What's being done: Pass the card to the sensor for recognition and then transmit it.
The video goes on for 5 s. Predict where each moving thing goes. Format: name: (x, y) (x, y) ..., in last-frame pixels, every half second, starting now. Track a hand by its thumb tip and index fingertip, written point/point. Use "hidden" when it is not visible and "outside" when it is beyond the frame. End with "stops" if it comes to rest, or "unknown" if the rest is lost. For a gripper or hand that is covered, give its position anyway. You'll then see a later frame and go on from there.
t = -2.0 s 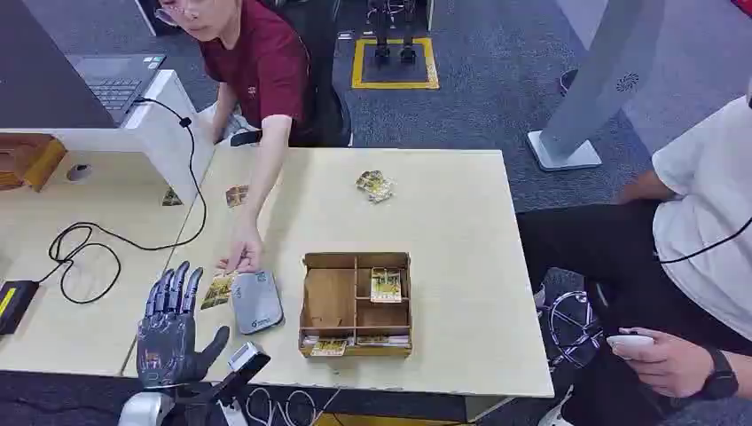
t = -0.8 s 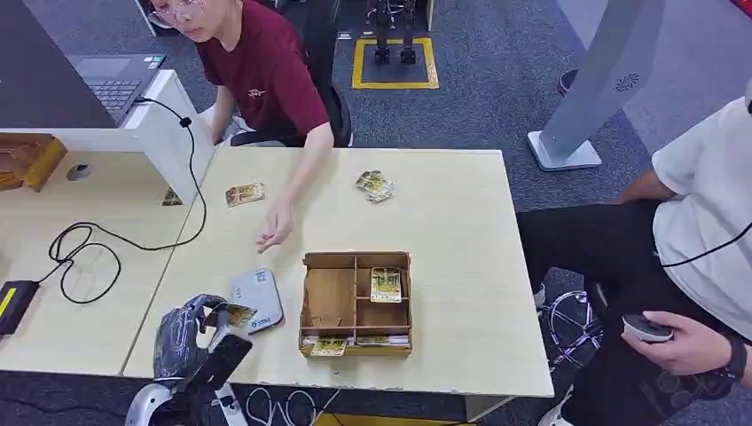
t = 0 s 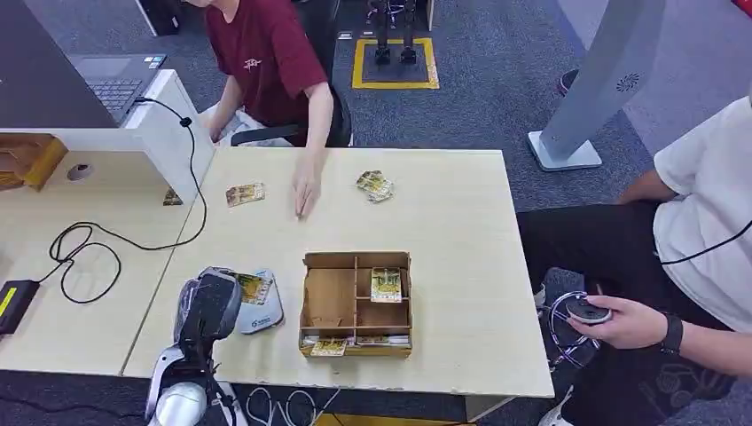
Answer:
yellow printed card: (251, 286) (255, 285) (256, 304) (247, 311) (241, 314) (234, 213) (238, 177) (274, 171) (274, 168) (243, 173) (231, 193)
white handheld controller: (590, 314) (577, 327) (572, 341) (569, 354) (619, 299) (591, 268) (568, 260) (564, 267) (569, 273) (576, 284) (647, 309)
five-fingered robot hand: (236, 288)/(237, 277) (240, 286)/(241, 274) (240, 304)/(241, 292) (231, 311)/(231, 299) (227, 314)/(227, 302) (219, 215)/(215, 204) (223, 179)/(218, 167) (258, 172)/(254, 156) (256, 177)/(249, 146) (276, 200)/(221, 149) (269, 215)/(214, 167)
middle human hand: (295, 201)/(298, 218) (288, 202)/(293, 222) (286, 202)/(290, 221) (286, 202)/(290, 222) (286, 202)/(290, 221) (286, 201)/(290, 221) (274, 173)/(272, 186) (269, 157)/(275, 164) (283, 161)/(286, 178) (250, 178)/(256, 191) (231, 180)/(243, 194)
human hand on the right: (587, 299)/(568, 320) (573, 317)/(558, 339) (566, 331)/(555, 353) (563, 341)/(556, 367) (616, 278)/(592, 304) (584, 247)/(562, 269) (560, 241)/(540, 261) (555, 248)/(537, 268) (563, 253)/(543, 274) (573, 265)/(551, 286) (646, 286)/(620, 305)

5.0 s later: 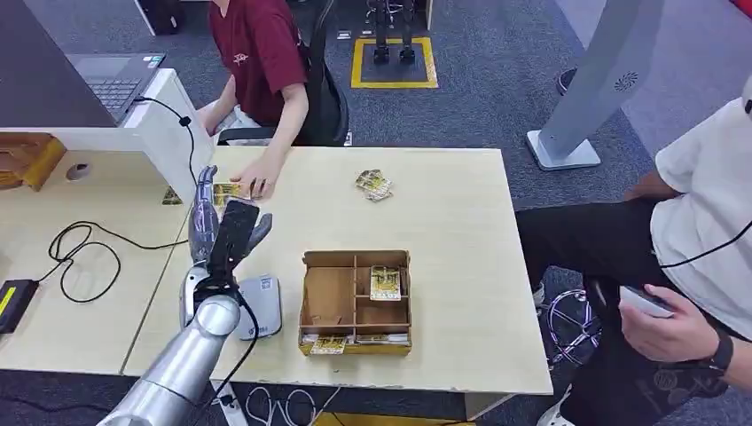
white handheld controller: (647, 309) (688, 314) (728, 318) (736, 312) (705, 292) (675, 282) (656, 280) (643, 280) (629, 288) (625, 288) (622, 289)
five-fingered robot hand: (269, 215)/(214, 167) (246, 255)/(188, 199) (223, 295)/(163, 231) (222, 372)/(179, 305) (246, 415)/(222, 352) (276, 410)/(264, 352) (303, 402)/(295, 345) (330, 397)/(323, 334) (329, 381)/(317, 319) (330, 376)/(321, 315) (330, 372)/(321, 311)
middle human hand: (231, 180)/(243, 194) (232, 182)/(245, 195) (233, 184)/(246, 195) (237, 182)/(246, 196) (223, 134)/(223, 145) (251, 97)/(259, 105) (277, 96)/(291, 104) (249, 78)/(239, 75) (240, 68)/(231, 64) (244, 92)/(237, 88) (243, 104)/(237, 97)
human hand on the left: (210, 129)/(206, 134) (209, 129)/(205, 134) (208, 128)/(204, 133) (212, 132)/(207, 137) (205, 101)/(199, 109) outside outside outside outside outside outside
human hand on the right: (646, 286)/(620, 305) (682, 296)/(666, 317) (719, 307)/(711, 328) (718, 304)/(716, 323) (687, 283)/(684, 300) (659, 273)/(657, 290) (637, 272)/(640, 290) (623, 269)/(626, 286) (610, 279)/(615, 294) stops

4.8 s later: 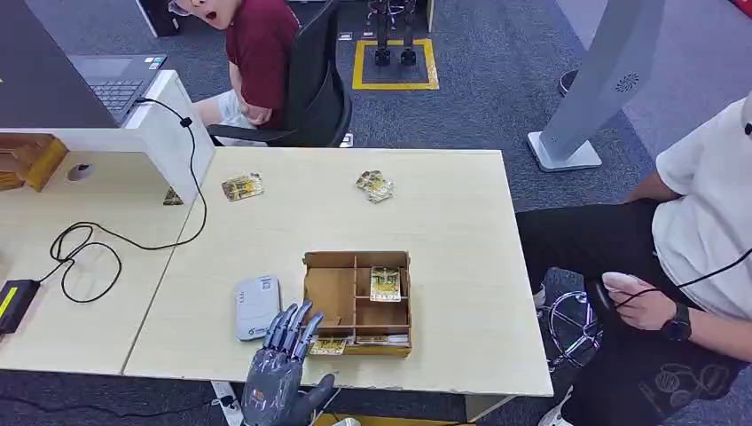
white handheld controller: (624, 288) (620, 291) (618, 292) (617, 293) (610, 292) (604, 291) (600, 291) (597, 291) (600, 291) (614, 273) (634, 252)
five-fingered robot hand: (330, 375)/(321, 314) (329, 366)/(322, 306) (327, 365)/(322, 307) (323, 373)/(322, 315) (328, 380)/(328, 322) (332, 386)/(334, 328) (335, 386)/(337, 326) (335, 379)/(336, 325) (328, 356)/(330, 336) (329, 350)/(334, 339) (331, 348)/(337, 337)
middle human hand: (244, 105)/(239, 98) (242, 104)/(235, 95) (248, 104)/(238, 99) (261, 106)/(247, 107) (261, 110)/(248, 109) (261, 113)/(249, 110) (259, 109)/(248, 107) (256, 106)/(245, 103) (251, 108)/(241, 106) (250, 107)/(240, 106) (246, 93)/(237, 91)
human hand on the left: outside outside outside (277, 115)/(287, 120) (276, 120)/(286, 124) (275, 123)/(286, 127) outside outside (266, 127)/(275, 136) outside (223, 127)/(213, 135)
human hand on the right: (606, 280)/(610, 294) (603, 283)/(608, 297) (602, 285)/(607, 299) (602, 286)/(607, 300) (594, 285)/(600, 299) (588, 284)/(593, 298) (584, 284)/(590, 298) (581, 284)/(589, 298) (583, 285)/(590, 299) (607, 263)/(599, 276) (630, 243)/(616, 252)

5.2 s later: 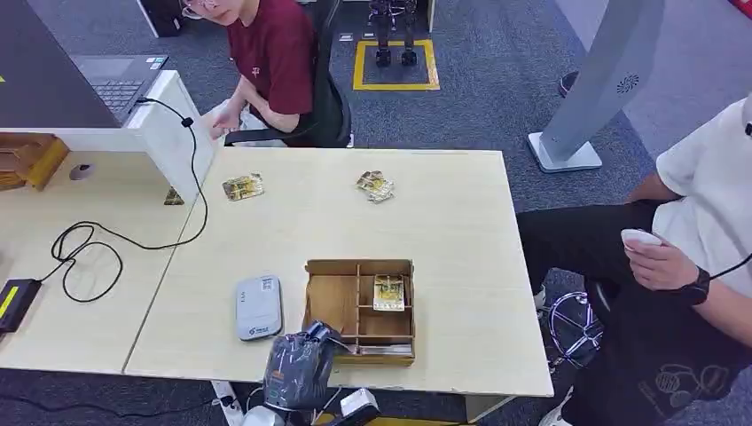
yellow printed card: (336, 342) (337, 317) (327, 288) (317, 260) (307, 232) (284, 223) (262, 214) (249, 205) (249, 205) (251, 205) (254, 195)
white handheld controller: (644, 245) (635, 242) (605, 250) (576, 258) (546, 266) (539, 264) (534, 264) (541, 279) (555, 314) (559, 318) (569, 333)
five-fingered robot hand: (331, 347)/(337, 335) (324, 317)/(333, 307) (316, 289)/(324, 279) (308, 262)/(314, 251) (300, 234)/(305, 224) (279, 226)/(284, 214) (260, 217)/(263, 205) (247, 208)/(247, 195) (246, 209)/(246, 194) (249, 211)/(244, 189) (251, 218)/(227, 166)
middle human hand: (243, 85)/(235, 82) (235, 78)/(227, 80) (251, 109)/(249, 115) (268, 141)/(271, 150) (284, 173)/(293, 185) (276, 193)/(285, 212) (266, 206)/(275, 231) (257, 197)/(261, 222) (264, 206)/(260, 225) (266, 212)/(268, 222) (263, 205)/(275, 208)
human hand on the right: (638, 237)/(624, 244) (632, 234)/(617, 244) (604, 239)/(587, 252) (575, 244)/(557, 260) (546, 249)/(528, 268) (539, 248)/(520, 267) (533, 248)/(516, 268) (540, 261)/(522, 283) (548, 295)/(536, 319) (549, 300)/(539, 324) (556, 314)/(549, 338)

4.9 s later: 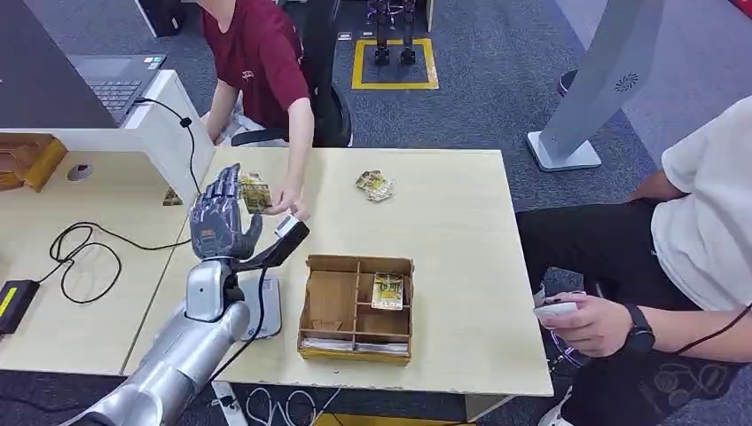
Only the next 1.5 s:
yellow printed card: (256, 198) (243, 186) stops
white handheld controller: (560, 315) (604, 401) hidden hidden
five-fingered robot hand: (259, 215)/(236, 165) (222, 228)/(190, 171) (129, 252)/(86, 198) (38, 308)/(2, 294)
middle human hand: (266, 212)/(280, 212) (255, 179)/(257, 191) (237, 178)/(246, 197) (239, 175)/(240, 194)
human hand on the right: (549, 298)/(539, 320) (586, 380)/(590, 412) outside outside

